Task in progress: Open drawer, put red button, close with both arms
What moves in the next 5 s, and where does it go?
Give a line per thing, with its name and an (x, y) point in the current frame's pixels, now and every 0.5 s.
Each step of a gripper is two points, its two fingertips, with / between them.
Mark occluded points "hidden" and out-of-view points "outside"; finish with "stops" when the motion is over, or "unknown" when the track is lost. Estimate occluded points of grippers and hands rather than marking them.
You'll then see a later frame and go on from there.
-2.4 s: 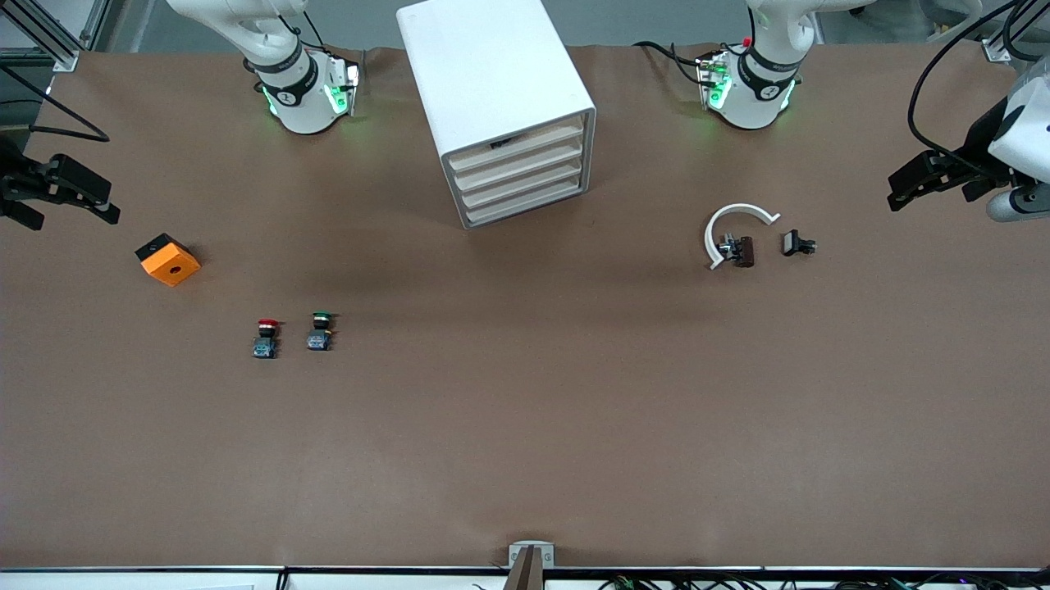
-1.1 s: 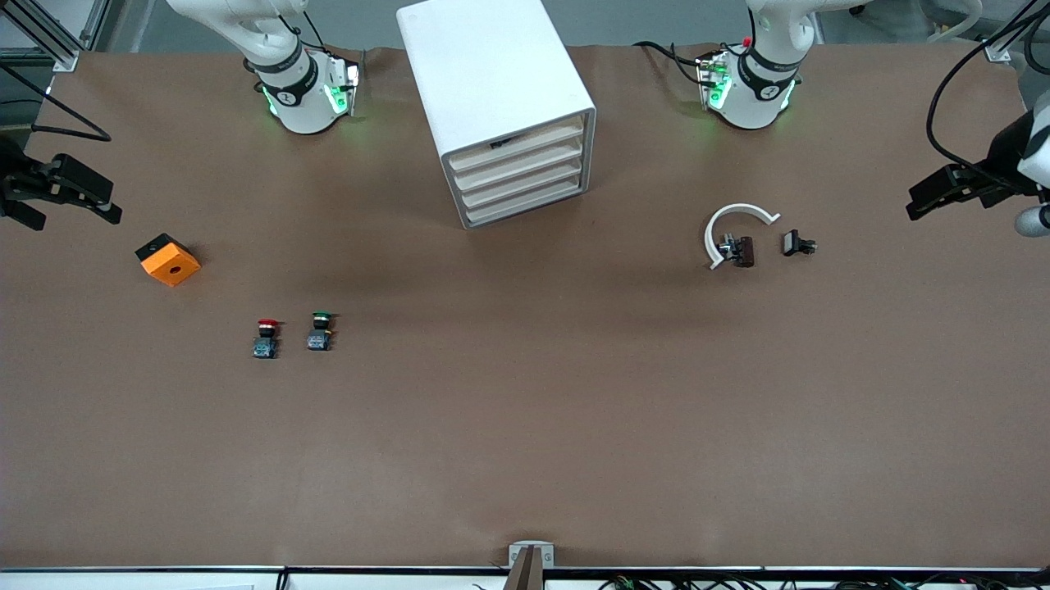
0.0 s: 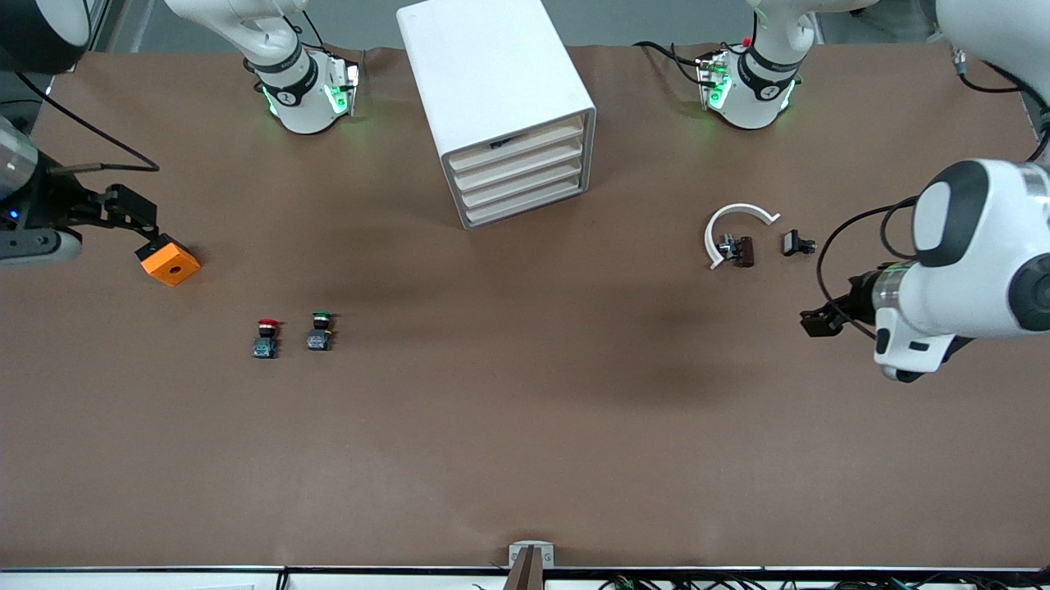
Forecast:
red push button: (266, 339) (266, 339) (266, 339) (266, 339) (266, 339) (266, 339) (266, 339) (264, 339) (260, 342) (247, 344) (233, 336)
robot's left gripper: (808, 314)/(852, 282) (750, 332)/(773, 287) (687, 323)/(698, 279) (633, 298)/(642, 255) (590, 256)/(598, 217) (577, 244)/(582, 207) (556, 221)/(556, 187) (548, 210)/(547, 176) (537, 210)/(537, 176) (523, 196)/(524, 163) (516, 180)/(516, 153)
robot's right gripper: (83, 242)/(154, 235) (128, 291)/(191, 283) (176, 347)/(230, 340) (211, 368)/(258, 362) (233, 361)/(277, 355) (236, 350)/(279, 345) (240, 348)/(279, 343) (252, 346)/(271, 344) (251, 349)/(270, 346) (238, 354)/(258, 352) (217, 350)/(240, 346)

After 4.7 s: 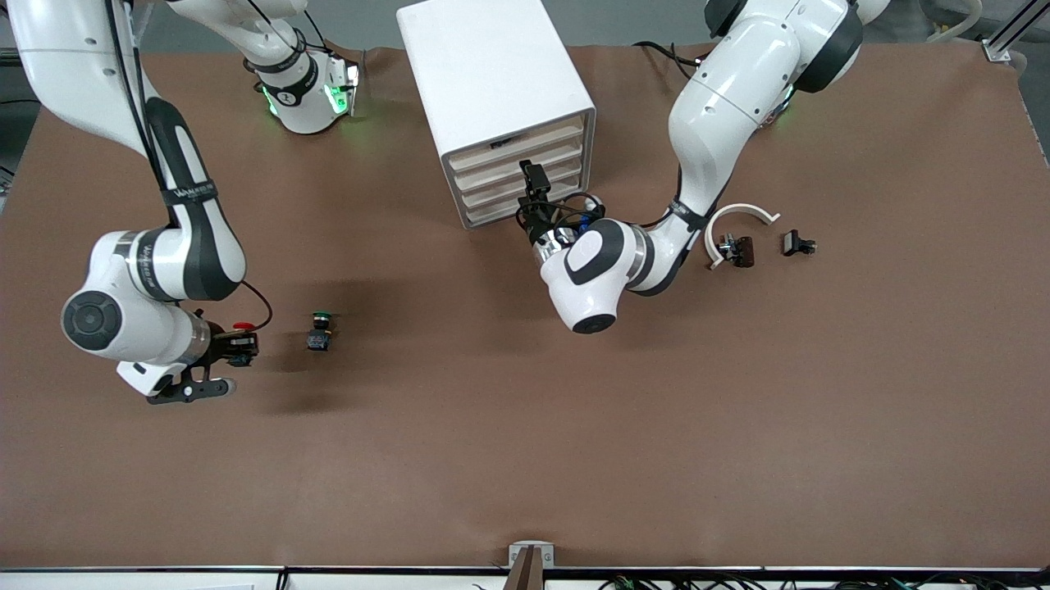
red push button: (241, 344) (227, 330) (234, 303) (250, 285) (261, 279) (335, 249) (419, 221) (485, 203) (519, 200) (541, 201) (542, 205)
white drawer: (512, 152) (512, 152) (512, 153) (518, 163) (524, 175) (528, 184) (530, 188) stops
robot's left gripper: (520, 193)/(521, 160) (515, 174)/(515, 150) (516, 163)/(515, 156) (523, 171)/(523, 168) (532, 188)/(532, 185) (539, 203)/(539, 200) (541, 218)/(540, 211) (553, 251)/(549, 222) (585, 287)/(583, 251) (603, 299)/(602, 261) (614, 303)/(613, 263)
robot's right gripper: (230, 353)/(251, 350) (213, 344)/(236, 340) (223, 312)/(249, 311) (238, 294)/(263, 294) (246, 289)/(272, 289) (303, 259)/(329, 263) (419, 204)/(442, 213) (474, 197)/(492, 211) (499, 198)/(514, 213) (527, 195)/(539, 210) (525, 202)/(537, 217)

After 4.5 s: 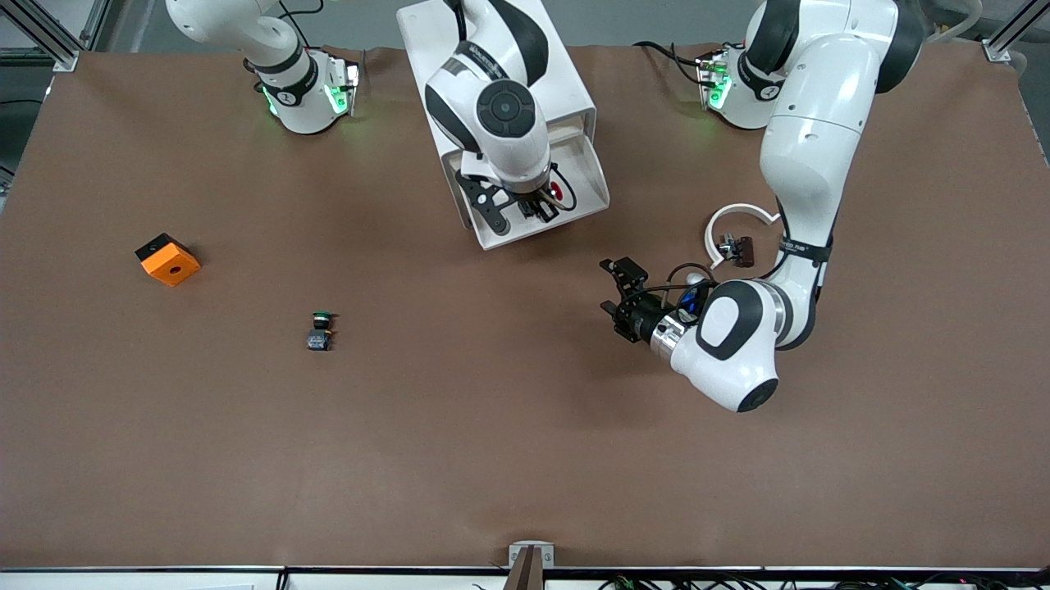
robot's left gripper: (604, 299)/(602, 261) (615, 303)/(615, 264) (649, 322)/(656, 276) (670, 335)/(683, 287) (685, 344)/(707, 297) (704, 344)/(740, 308) (675, 334)/(720, 306) (632, 322)/(676, 302) (585, 296)/(630, 282) (560, 269)/(603, 255) (546, 250)/(588, 233)
robot's right gripper: (527, 196)/(539, 211) (525, 202)/(537, 217) (518, 190)/(544, 225) (501, 176)/(529, 215) (442, 165)/(479, 205) (324, 186)/(378, 207) (220, 225)/(280, 231) (172, 260)/(231, 260) (149, 260)/(208, 257) (100, 252)/(162, 246) (63, 216)/(132, 209)

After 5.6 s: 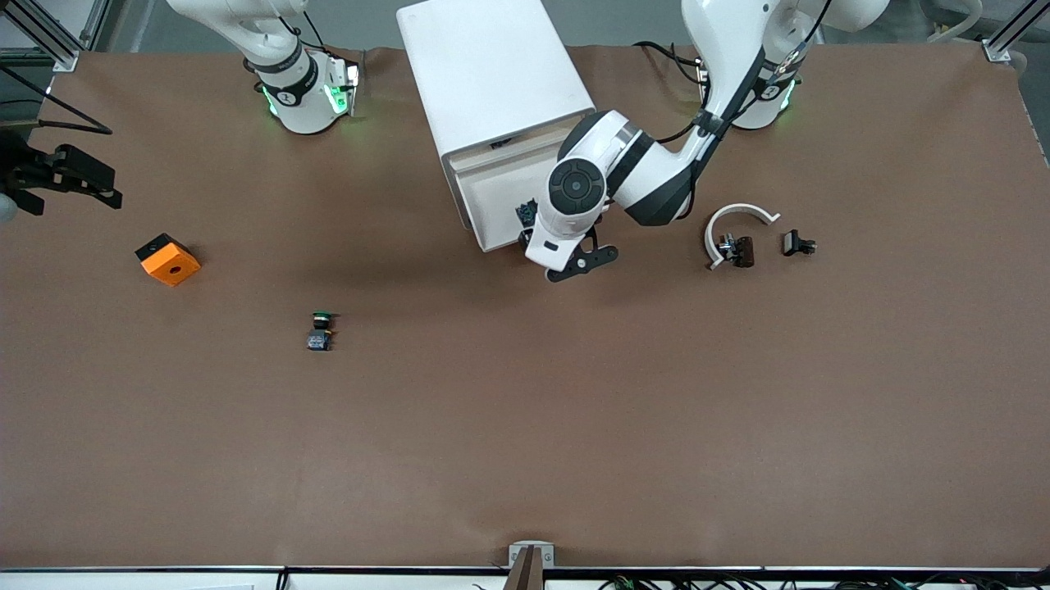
white drawer: (532, 190) (526, 180) (522, 172) (517, 164) (513, 157) stops
robot's left gripper: (535, 241)/(577, 224) (524, 230)/(565, 214) (511, 215)/(552, 200) (503, 206)/(544, 191) (497, 196)/(537, 180) (493, 186)/(533, 171) (493, 187)/(533, 171) (499, 213)/(538, 194) (572, 301)/(611, 274) (692, 365)/(730, 330) (780, 375)/(823, 342)
robot's right gripper: (47, 208)/(119, 202) (63, 192)/(134, 185) (74, 182)/(145, 174) (69, 181)/(141, 174) stops

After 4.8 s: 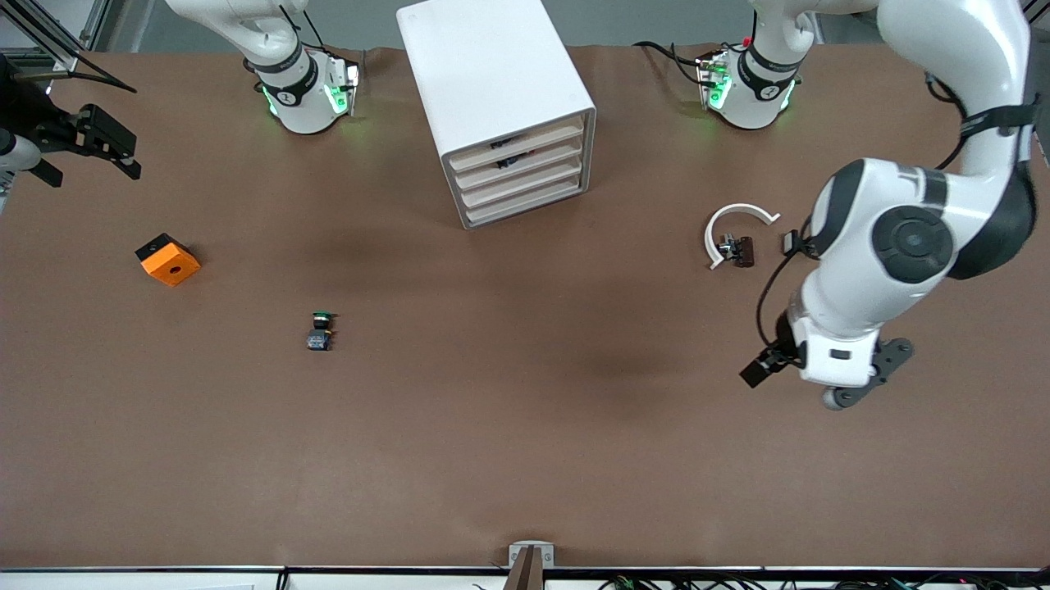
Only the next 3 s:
robot's left gripper: (753, 377)/(794, 343) (825, 352)/(874, 321) (870, 295)/(933, 274) (893, 213)/(960, 198) (881, 182)/(948, 169) stops

